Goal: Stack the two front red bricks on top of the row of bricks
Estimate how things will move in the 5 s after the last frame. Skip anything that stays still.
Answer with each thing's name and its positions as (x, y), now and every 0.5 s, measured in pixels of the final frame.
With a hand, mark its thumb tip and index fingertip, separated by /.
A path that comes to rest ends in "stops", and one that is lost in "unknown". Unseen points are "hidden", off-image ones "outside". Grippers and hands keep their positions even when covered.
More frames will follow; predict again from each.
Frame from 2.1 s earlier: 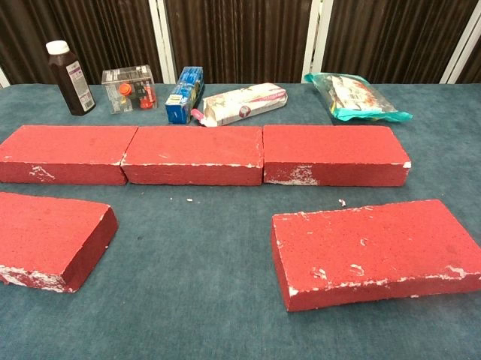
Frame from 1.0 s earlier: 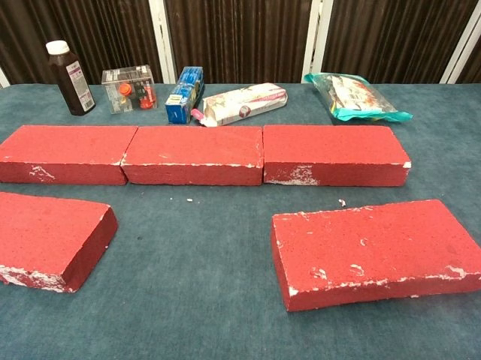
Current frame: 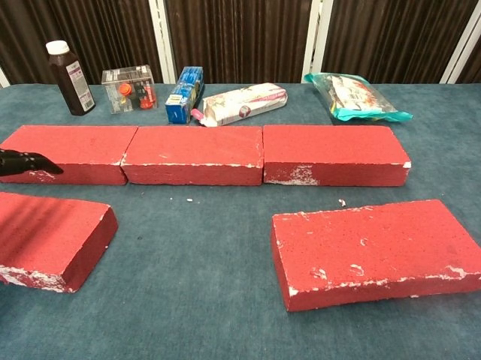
red foam brick: (44, 238) (44, 238) (43, 236) (43, 235) (43, 235) (42, 234) (38, 212) (58, 157) (117, 105) (133, 94) (113, 120)
left hand: (0, 266)/(62, 172) (1, 274)/(74, 187) (5, 269)/(69, 187) (0, 266)/(50, 186) (0, 268)/(41, 191) (0, 267)/(39, 191) (0, 242)/(27, 166) (27, 182)/(47, 113) (96, 124)/(135, 69) (118, 111)/(143, 63) (98, 136)/(125, 90)

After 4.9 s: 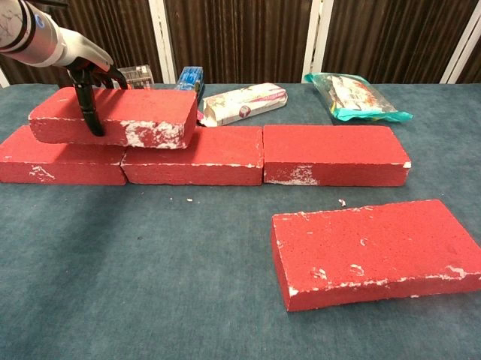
red foam brick: (114, 118) (109, 127) (107, 130) (116, 133) (122, 133) stops
left hand: (99, 134)/(125, 88) (95, 142)/(122, 98) (94, 147)/(120, 102) (102, 150)/(127, 104) (107, 151)/(131, 104) (107, 151)/(132, 106) (106, 149)/(131, 105) (104, 148)/(131, 106) (104, 130)/(136, 83) outside outside

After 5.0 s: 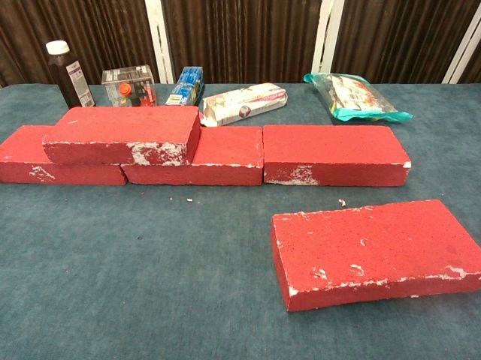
red foam brick: (376, 254) (376, 254) (374, 251) (370, 248) (358, 234) (343, 135) (319, 106) (295, 120) (284, 132) (277, 131) (271, 130)
right hand: outside (479, 274)/(396, 186) (404, 283)/(328, 196) (391, 286)/(317, 203) (371, 272)/(307, 187) (349, 166)/(302, 92) (322, 132)/(288, 70) (298, 144)/(264, 85) (289, 155)/(253, 100) (282, 154)/(248, 100) (275, 152)/(243, 98)

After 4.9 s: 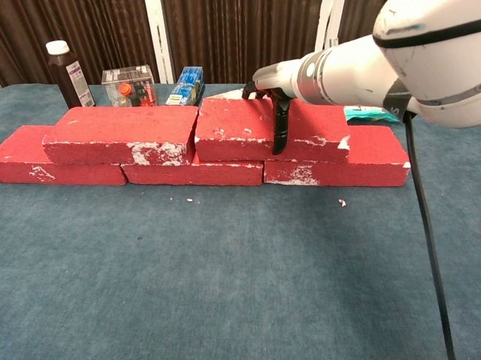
red foam brick: (272, 130) (267, 128) (265, 130) (263, 130) (262, 130) (262, 130) (262, 129) (262, 133) stops
right hand: (276, 153)/(244, 98) (272, 150)/(240, 96) (269, 152)/(238, 97) (268, 152)/(236, 98) (268, 152)/(235, 98) (268, 152)/(235, 98) (266, 151)/(234, 97) (267, 151)/(237, 98) (259, 151)/(229, 96) (327, 116)/(301, 54) (354, 118)/(325, 61)

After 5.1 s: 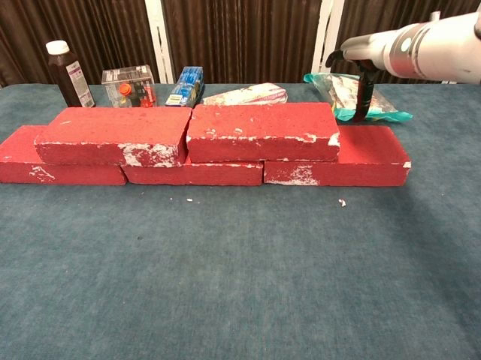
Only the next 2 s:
right hand: (357, 120)/(328, 65) (343, 133)/(313, 78) (338, 134)/(308, 77) (337, 126)/(307, 64) (395, 112)/(409, 61)

